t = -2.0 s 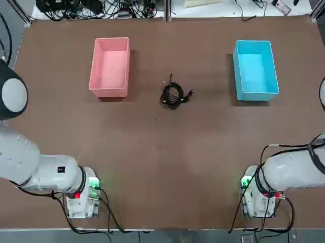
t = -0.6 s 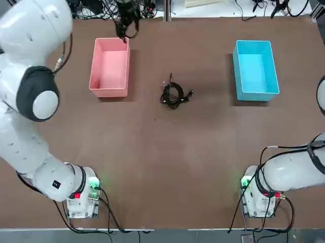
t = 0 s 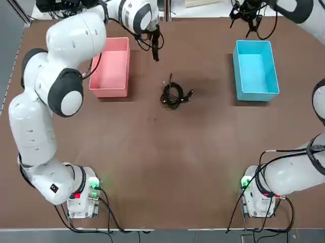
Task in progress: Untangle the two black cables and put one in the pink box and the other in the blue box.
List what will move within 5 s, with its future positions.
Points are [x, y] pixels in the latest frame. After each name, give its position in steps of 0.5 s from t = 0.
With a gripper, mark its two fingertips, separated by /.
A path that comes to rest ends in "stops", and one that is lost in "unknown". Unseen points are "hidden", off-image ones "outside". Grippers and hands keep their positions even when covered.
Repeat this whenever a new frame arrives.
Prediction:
coiled black cable: [173, 94] [173, 94] [173, 94] [173, 94] [172, 94] [172, 93] [172, 90] [172, 81] [174, 75] [176, 71] [177, 67]
thin black cable: [177, 99] [177, 99] [177, 99] [177, 99] [176, 99] [176, 99] [176, 95] [176, 86] [177, 79] [180, 75] [180, 72]
left gripper: [157, 61]/[155, 59] [170, 76]/[169, 73] [174, 86]/[172, 82] [173, 89]/[171, 84] [172, 92]/[171, 87] [171, 90]/[170, 88] [171, 84]/[170, 82] [171, 73]/[170, 72] [172, 65]/[171, 64] [174, 60]/[173, 59] [174, 57]/[173, 56]
right gripper: [231, 28]/[246, 37] [222, 38]/[237, 48] [217, 47]/[231, 57] [213, 51]/[227, 61] [212, 52]/[226, 62] [212, 53]/[226, 63] [210, 53]/[224, 64] [205, 53]/[217, 66] [199, 55]/[211, 69] [194, 60]/[204, 74] [190, 65]/[199, 78]

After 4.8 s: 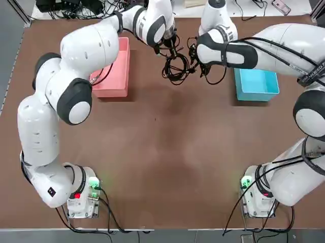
coiled black cable: [177, 68] [176, 67] [176, 67] [176, 67] [172, 64] [162, 63] [145, 64] [132, 65] [119, 66] [109, 67] [109, 67]
thin black cable: [180, 72] [179, 71] [180, 72] [181, 71] [193, 62] [213, 51] [241, 43] [247, 50] [253, 56] [257, 62] [254, 66]
left gripper: [175, 57]/[173, 57] [174, 56]/[173, 56] [174, 56]/[173, 56] [174, 56]/[172, 56] [170, 53]/[168, 52] [160, 51]/[158, 51] [144, 52]/[142, 52] [130, 54]/[128, 53] [116, 55]/[114, 55] [105, 57]/[103, 56] outside
right gripper: [191, 64]/[200, 77] [188, 66]/[197, 79] [189, 69]/[196, 77] [191, 69]/[193, 72] [203, 58]/[206, 61] [225, 46]/[227, 48] [253, 36]/[256, 38] [257, 41]/[260, 43] [262, 46]/[264, 47] [264, 50]/[267, 51] [260, 51]/[266, 52]

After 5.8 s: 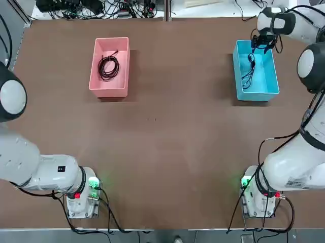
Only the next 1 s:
right gripper: [252, 53]/[265, 54] [263, 33]/[279, 34] [274, 13]/[294, 14]

